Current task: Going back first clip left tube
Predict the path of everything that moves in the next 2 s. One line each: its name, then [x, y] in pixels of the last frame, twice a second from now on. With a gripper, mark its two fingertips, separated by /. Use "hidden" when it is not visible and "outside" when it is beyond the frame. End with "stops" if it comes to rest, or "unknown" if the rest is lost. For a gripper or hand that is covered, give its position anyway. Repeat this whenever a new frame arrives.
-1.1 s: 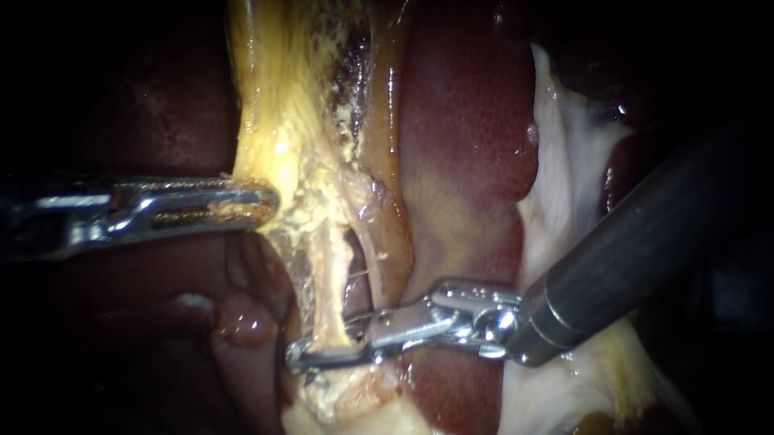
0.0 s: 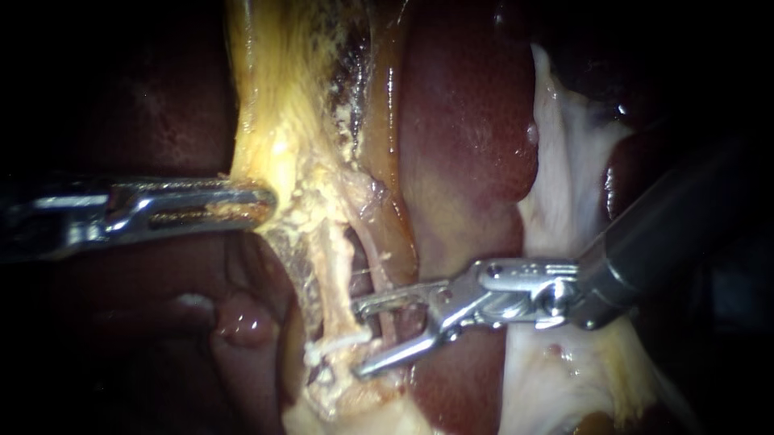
yellow gallbladder with tubes: [312, 163] [312, 163] [312, 163] [327, 163] [336, 163]
left gripper: [276, 197]/[271, 219] [275, 197]/[270, 219] [277, 198]/[272, 219] [302, 194]/[296, 216] [317, 192]/[311, 214]
right gripper: [356, 307]/[357, 372] [386, 273]/[400, 345] [434, 219]/[446, 303] [439, 215]/[452, 300] [441, 213]/[455, 298]

